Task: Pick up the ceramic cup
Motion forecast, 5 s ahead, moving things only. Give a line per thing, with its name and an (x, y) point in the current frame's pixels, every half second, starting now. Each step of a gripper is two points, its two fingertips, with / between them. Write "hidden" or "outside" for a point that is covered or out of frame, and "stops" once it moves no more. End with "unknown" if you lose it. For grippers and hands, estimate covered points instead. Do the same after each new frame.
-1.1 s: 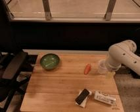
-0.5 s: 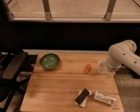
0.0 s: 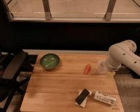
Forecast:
translucent white cup: (103, 66) (103, 66) (103, 66) (103, 66) (103, 66) (103, 66) (103, 66) (103, 66) (102, 66) (101, 66) (100, 65)
robot's right gripper: (108, 79)/(104, 66) (108, 79)/(104, 66) (107, 78)/(104, 65) (107, 76)/(103, 64) (106, 74)/(103, 63) (105, 74)/(102, 63) (104, 74)/(101, 63) (103, 74)/(100, 64) (102, 75)/(99, 65) (101, 74)/(98, 66) (100, 74)/(97, 66)

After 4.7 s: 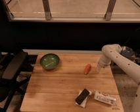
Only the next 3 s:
translucent white cup: (101, 66) (99, 65) (98, 65) (97, 64) (97, 63) (96, 61) (97, 60)
robot's right gripper: (100, 74)/(98, 66) (99, 73)/(97, 67) (98, 71)/(97, 68) (98, 70)/(97, 67) (97, 69)/(96, 66) (97, 68)/(96, 65) (97, 67)/(96, 64)

